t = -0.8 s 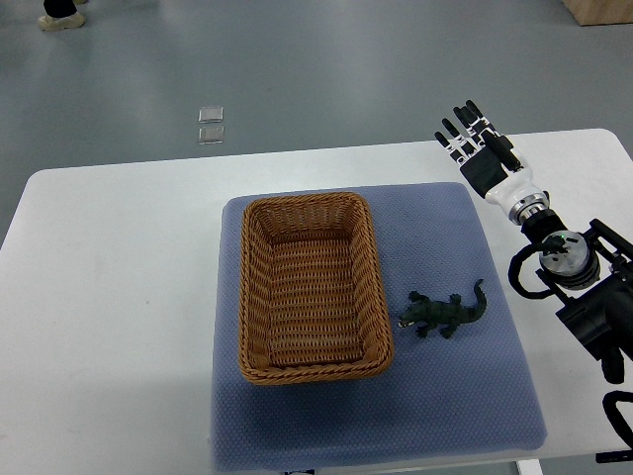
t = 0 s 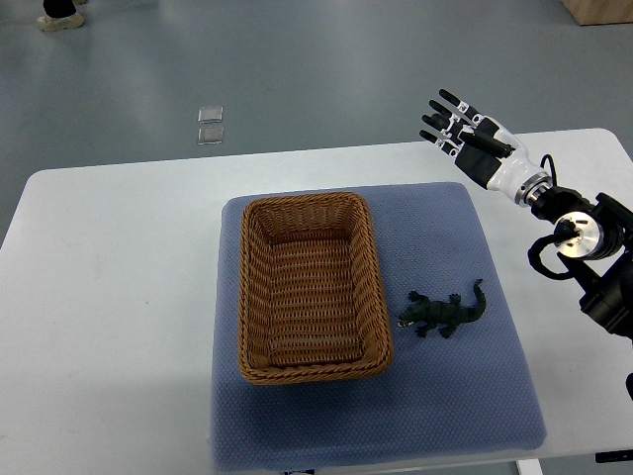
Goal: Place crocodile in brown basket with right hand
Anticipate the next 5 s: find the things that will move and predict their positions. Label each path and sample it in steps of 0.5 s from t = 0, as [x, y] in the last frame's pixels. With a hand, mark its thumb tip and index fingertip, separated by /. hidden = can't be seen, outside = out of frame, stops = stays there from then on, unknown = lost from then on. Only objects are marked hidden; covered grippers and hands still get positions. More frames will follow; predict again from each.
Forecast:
dark green toy crocodile: [443, 312] [443, 312] [443, 312] [443, 312] [443, 312] [443, 312] [443, 312] [443, 312] [443, 312] [444, 310] [449, 294]
white and black robot hand: [463, 136]/[441, 92] [444, 197]/[411, 142] [487, 235]/[434, 181] [494, 299]/[441, 249] [467, 317]/[417, 267] [452, 328]/[409, 275] [447, 332]/[409, 280] [443, 333]/[408, 286] [442, 332]/[411, 296] [447, 326]/[417, 297] [454, 308]/[424, 283]

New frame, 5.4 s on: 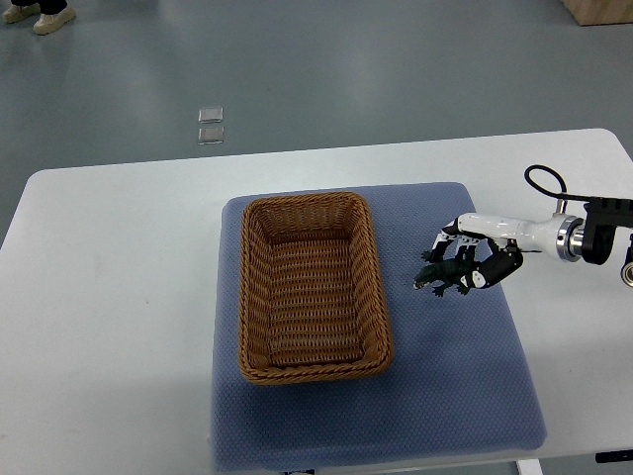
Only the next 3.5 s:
dark green toy crocodile: [455, 269] [429, 220] [358, 215] [315, 252] [311, 265] [308, 278] stops
white and black robot hand: [462, 282]/[430, 259] [437, 231]/[404, 207] [367, 225]/[335, 205] [322, 262]/[291, 237] [322, 273]/[286, 231] [321, 283]/[282, 224] [381, 182]/[356, 129] [484, 91]/[472, 59]

